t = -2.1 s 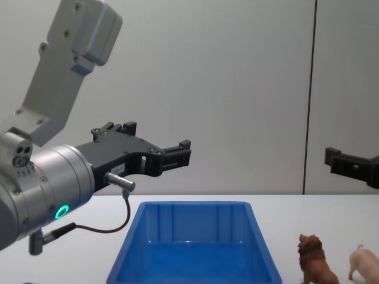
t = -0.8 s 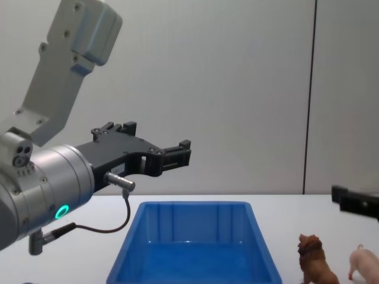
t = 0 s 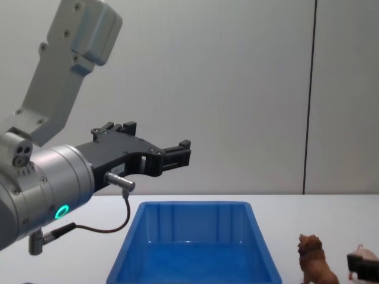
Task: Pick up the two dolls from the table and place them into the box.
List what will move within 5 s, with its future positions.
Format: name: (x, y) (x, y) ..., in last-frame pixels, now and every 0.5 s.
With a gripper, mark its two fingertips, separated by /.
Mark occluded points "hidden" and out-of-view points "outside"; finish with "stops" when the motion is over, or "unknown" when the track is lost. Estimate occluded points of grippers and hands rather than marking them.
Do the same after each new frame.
pink toy pig: (368, 266) (368, 266) (367, 264) (358, 243) (327, 187) (263, 175) (216, 225) (208, 271) stops
right gripper: (350, 263)/(378, 250) (351, 283)/(378, 273) outside (363, 261)/(374, 253) (328, 202)/(345, 196) (266, 183)/(284, 177) (213, 198)/(239, 189) (215, 208)/(254, 196) (259, 216)/(300, 203) (292, 232)/(336, 222) (302, 250)/(346, 243)

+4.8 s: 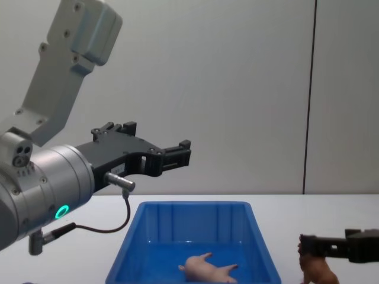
pink toy pig: (208, 271) (208, 271) (208, 271) (208, 271) (208, 271) (189, 271) (173, 271) stops
brown toy lion: (316, 264) (317, 264) (319, 261) (315, 241) (280, 193) (248, 220) (228, 261) (222, 267) stops
left gripper: (131, 130)/(187, 151) (131, 130)/(187, 151) (131, 130)/(187, 151) (131, 130)/(187, 151) (131, 130)/(187, 151) (131, 130)/(187, 151) (131, 130)/(187, 151) (131, 130)/(187, 151) (124, 131)/(178, 154) (75, 147)/(133, 172) (45, 185)/(104, 208)
right gripper: (302, 244)/(348, 236) (302, 258)/(340, 252) (304, 258)/(322, 254) (298, 235)/(315, 232) (265, 184)/(280, 181) (225, 168)/(253, 164) (215, 172)/(253, 168) (248, 174)/(287, 171) (275, 175)/(313, 171) (284, 176)/(323, 171) (286, 176)/(325, 171)

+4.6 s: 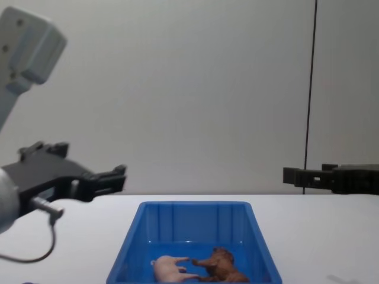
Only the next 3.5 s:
blue toy: (28, 283) hidden hidden hidden (26, 283) (36, 265) (70, 217) (105, 170)
left gripper: (63, 150)/(122, 176) (41, 193)/(100, 216) (18, 236)/(78, 256) (4, 270)/(62, 282) (3, 282)/(59, 283) outside outside (104, 162)/(130, 168)

